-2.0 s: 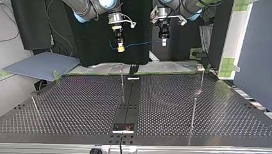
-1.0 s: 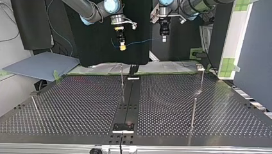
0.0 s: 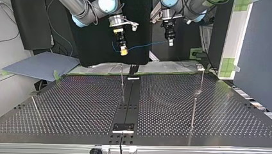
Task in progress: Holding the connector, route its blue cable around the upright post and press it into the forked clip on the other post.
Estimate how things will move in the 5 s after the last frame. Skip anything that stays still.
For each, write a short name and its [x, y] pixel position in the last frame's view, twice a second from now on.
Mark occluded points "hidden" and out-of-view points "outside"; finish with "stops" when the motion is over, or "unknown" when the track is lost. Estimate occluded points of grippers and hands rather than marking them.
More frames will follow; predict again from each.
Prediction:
thin blue cable: [142, 46] [144, 54] [145, 62] [150, 68] [155, 74] [162, 83] [165, 91] [172, 100] [177, 106] [176, 106] [170, 103]
robot's left gripper: [171, 45] [174, 51] [181, 59] [189, 70] [204, 79] [213, 93] [217, 106] [225, 119] [247, 139] [231, 131] [220, 125]
robot's right gripper: [125, 52] [125, 60] [123, 70] [123, 73] [123, 79] [128, 87] [129, 93] [135, 97] [136, 101] [134, 101] [133, 99]

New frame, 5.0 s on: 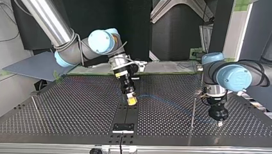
thin blue cable: [170, 103] [167, 103] [164, 102] [163, 98] [163, 95] [163, 92] [161, 89] [158, 86] [157, 84] [155, 84] [153, 85]
robot's left gripper: [220, 125] [213, 120] [209, 116] [201, 111] [198, 112] [198, 110] stops
robot's right gripper: [133, 99] [131, 99] [131, 95] [133, 88] [136, 81] [137, 75] [136, 68] [131, 59] [126, 54] [123, 54] [120, 56]

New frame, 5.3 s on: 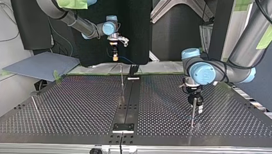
thin blue cable: [151, 85] [149, 82] [147, 79] [146, 80] [145, 80] [147, 80] [149, 81] stops
robot's left gripper: [197, 109] [197, 109] [198, 108] [199, 108] [199, 108] [199, 107] [199, 107] [199, 101] [208, 92] [214, 91] [223, 103]
robot's right gripper: [116, 58] [113, 54] [109, 49] [106, 50] [105, 54] [107, 55] [110, 55] stops

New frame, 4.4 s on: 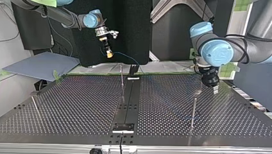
robot's left gripper: [213, 89] [220, 100] [229, 108] [214, 104] [199, 99] [198, 99] [202, 97] [209, 94] [207, 94] [203, 95] [192, 97]

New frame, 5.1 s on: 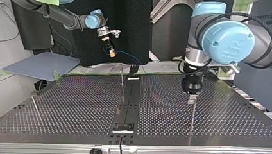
robot's left gripper: [189, 97] [170, 87] [158, 78] [162, 90] [167, 98] [169, 102] [172, 104] [175, 105] [169, 99] [163, 91] [156, 82]

